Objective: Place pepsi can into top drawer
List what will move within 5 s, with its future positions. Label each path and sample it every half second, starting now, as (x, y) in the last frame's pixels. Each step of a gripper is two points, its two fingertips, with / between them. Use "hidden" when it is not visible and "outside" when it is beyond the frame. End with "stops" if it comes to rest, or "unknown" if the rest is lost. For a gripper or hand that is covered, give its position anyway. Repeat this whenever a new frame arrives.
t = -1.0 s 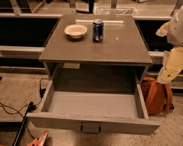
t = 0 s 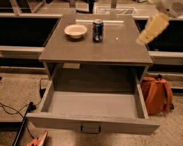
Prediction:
gripper with yellow fingers: (139, 42)/(148, 1) (128, 29)/(140, 2) (124, 27)/(137, 3) (114, 28)/(129, 5) (104, 28)/(121, 7) (96, 30)/(113, 11) (91, 32)/(105, 17) (89, 33)/(101, 20) (90, 32)/(99, 21) (91, 29)/(97, 23) (88, 28)/(92, 23)

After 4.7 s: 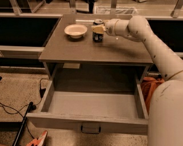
blue pepsi can: (98, 31) (93, 30) (89, 36) (88, 42) (91, 45) (95, 57) (99, 68) (101, 79) (102, 90) stops
gripper with yellow fingers: (92, 28)/(96, 24) (86, 28)/(90, 22) (83, 34)/(87, 26) (82, 41)/(86, 32) (85, 46)/(89, 35) (89, 58)/(92, 46) (93, 71)/(96, 58) (95, 82)/(98, 69) (98, 93)/(99, 81) stops

